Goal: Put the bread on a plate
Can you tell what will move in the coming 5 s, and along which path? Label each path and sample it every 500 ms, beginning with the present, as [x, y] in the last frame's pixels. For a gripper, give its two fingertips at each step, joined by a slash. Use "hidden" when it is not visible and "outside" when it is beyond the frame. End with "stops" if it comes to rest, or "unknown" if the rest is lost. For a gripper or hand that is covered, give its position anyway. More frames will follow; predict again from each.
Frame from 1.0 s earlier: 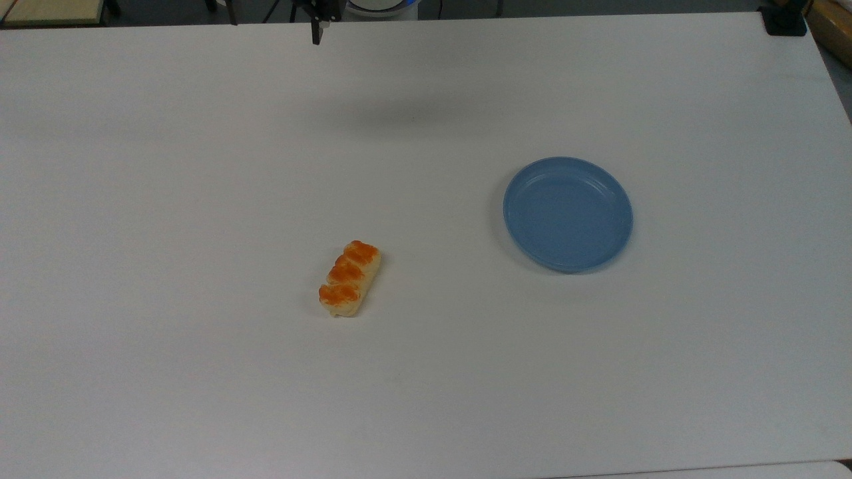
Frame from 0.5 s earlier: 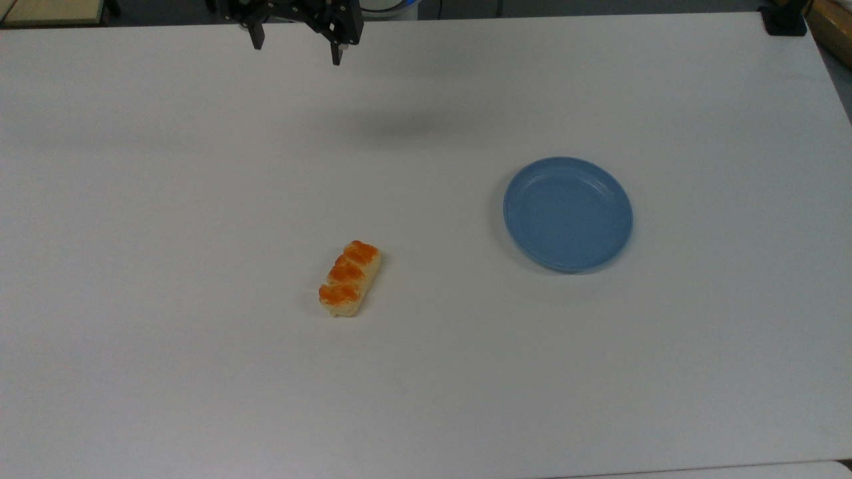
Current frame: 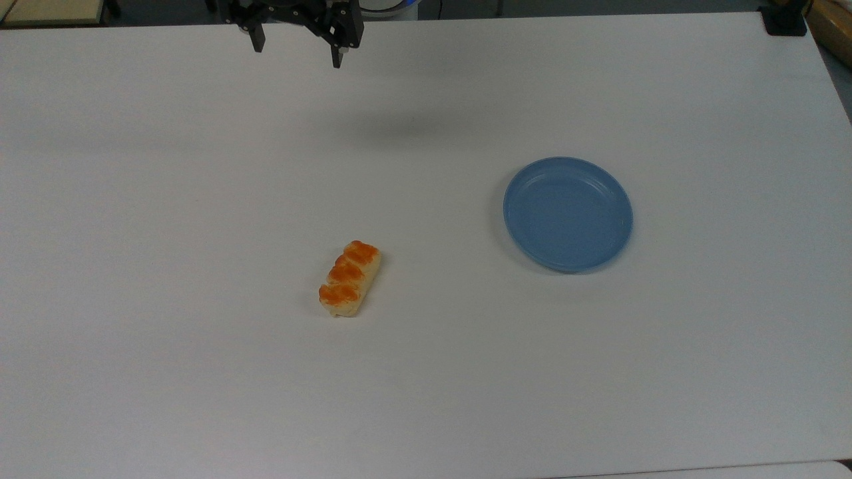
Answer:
toasted bread loaf: [350, 278] [350, 278] [350, 278] [350, 278] [350, 278] [350, 278] [352, 278] [378, 255] [484, 228] [574, 203] [577, 213]
gripper: [263, 48]/[334, 63] [267, 55]/[337, 68] [265, 139]/[332, 153] [277, 221]/[333, 243] [315, 245]/[366, 271] [335, 264]/[385, 289] [346, 282]/[373, 297] [347, 249]/[378, 261] [464, 227]/[497, 235] [561, 198]/[593, 204] [561, 208]/[598, 219]

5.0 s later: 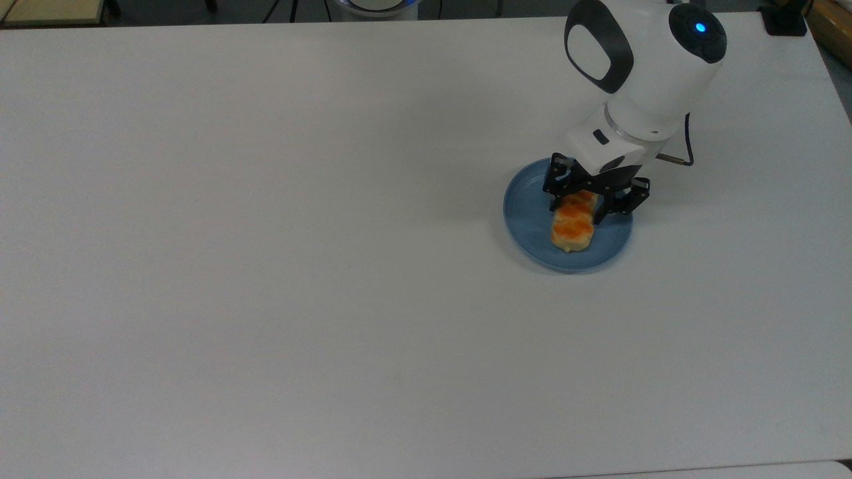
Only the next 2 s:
gripper: [560, 208]/[599, 219] [552, 195]/[609, 212] [446, 121]/[511, 140] [322, 80]/[394, 94] [271, 75]/[343, 89]

